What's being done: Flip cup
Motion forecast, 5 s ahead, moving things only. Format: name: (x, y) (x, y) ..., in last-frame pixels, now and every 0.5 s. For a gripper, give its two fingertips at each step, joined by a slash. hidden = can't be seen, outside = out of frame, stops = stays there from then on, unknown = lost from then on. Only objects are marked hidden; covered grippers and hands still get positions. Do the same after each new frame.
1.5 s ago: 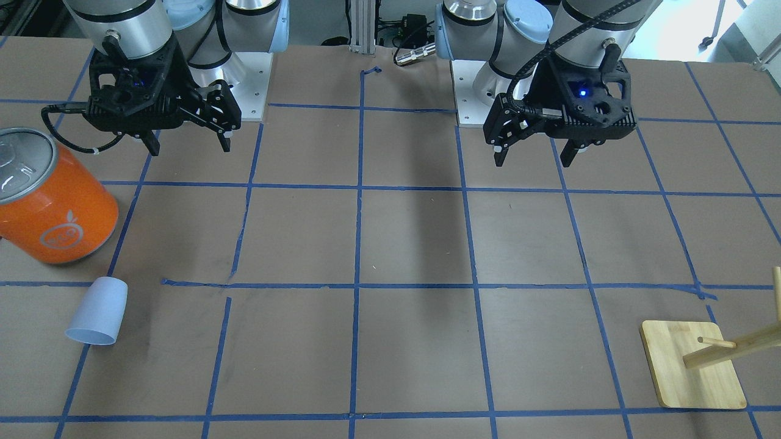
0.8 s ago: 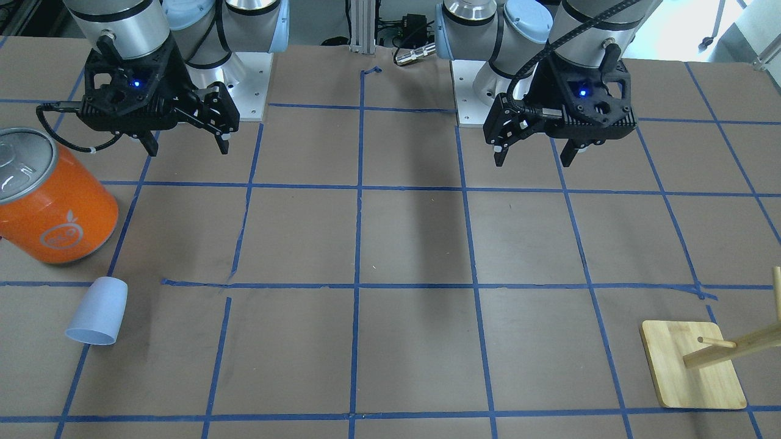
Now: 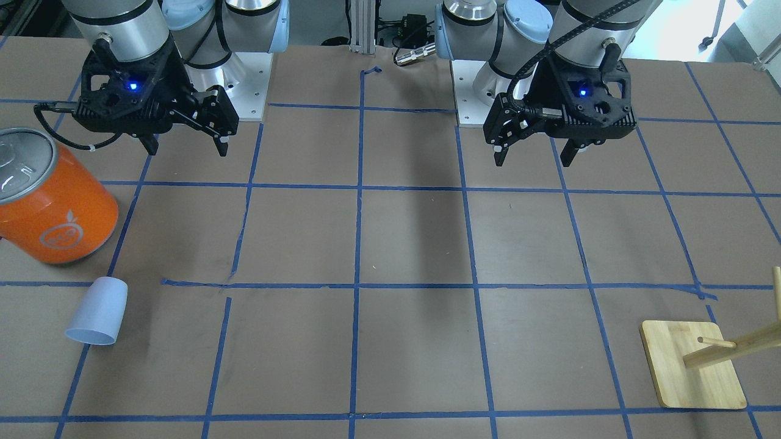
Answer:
robot's right gripper: (222, 152)/(159, 151) (185, 190)/(122, 187) (103, 278)/(39, 275) (101, 317)/(42, 317) (108, 328)/(54, 328) (114, 328)/(61, 328) (121, 327)/(71, 327) (125, 327)/(75, 327) (125, 328)/(83, 328) (119, 326)/(97, 327) (116, 320)/(102, 322)

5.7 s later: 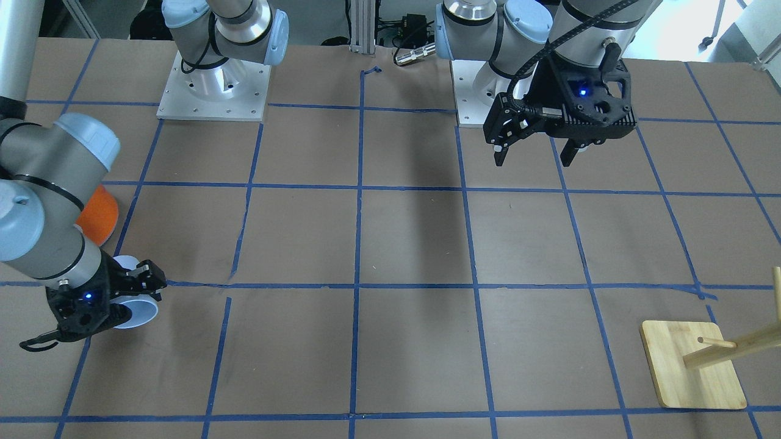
light blue cup: (132, 295) (198, 293) (265, 290) (331, 288) (352, 288) (372, 288) (382, 288) (382, 288) (387, 287) stops
robot's left gripper: (560, 164)/(499, 163) (560, 163)/(499, 163) (560, 163)/(499, 163) (560, 164)/(499, 163) (560, 164)/(499, 163) (560, 163)/(499, 163) (559, 163)/(499, 163) (556, 166)/(496, 165) (555, 171)/(497, 170) (562, 182)/(505, 178) (556, 214)/(509, 204)
robot's right gripper: (149, 304)/(134, 310) (238, 292)/(227, 303) (290, 292)/(284, 305) (350, 286)/(348, 298) (382, 273)/(382, 285) (396, 279)/(396, 290) (398, 282)/(398, 294) (398, 282)/(398, 293) (399, 274)/(399, 296) (402, 266)/(402, 299) (402, 265)/(398, 302)

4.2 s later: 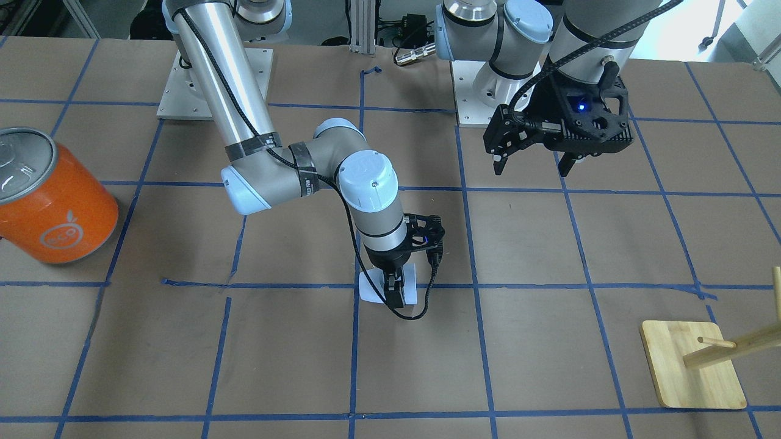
light blue cup: (389, 287) (389, 287) (389, 287) (389, 287) (389, 287) (389, 287) (398, 290) (447, 310) (495, 330) (542, 349) (570, 361)
robot's left gripper: (558, 174)/(499, 172) (566, 191)/(511, 184) (545, 228)/(501, 217) (497, 260)/(462, 247) (471, 284)/(442, 272) (438, 287)/(412, 276) (409, 287)/(380, 275) (392, 286)/(382, 283) (430, 314)/(427, 314) (523, 340)/(520, 340) (553, 355)/(550, 355)
robot's right gripper: (401, 270)/(401, 298) (402, 265)/(401, 300) (400, 263)/(394, 302) (361, 245)/(344, 289) (304, 208)/(274, 254) (272, 168)/(233, 211) (255, 143)/(208, 180) (237, 131)/(184, 161) (232, 123)/(175, 149) (226, 120)/(165, 139) (224, 117)/(159, 128)

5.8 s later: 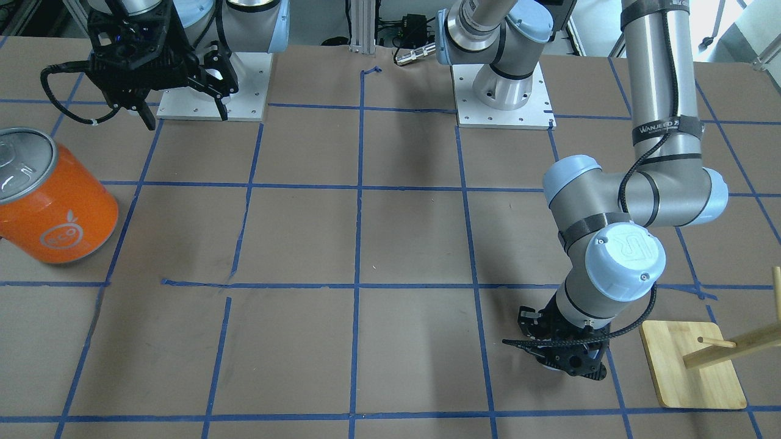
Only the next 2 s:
robot's left gripper: (555, 348)/(536, 342) (585, 329)/(531, 315) (596, 237)/(533, 223) (586, 173)/(523, 166) (572, 168)/(511, 164)

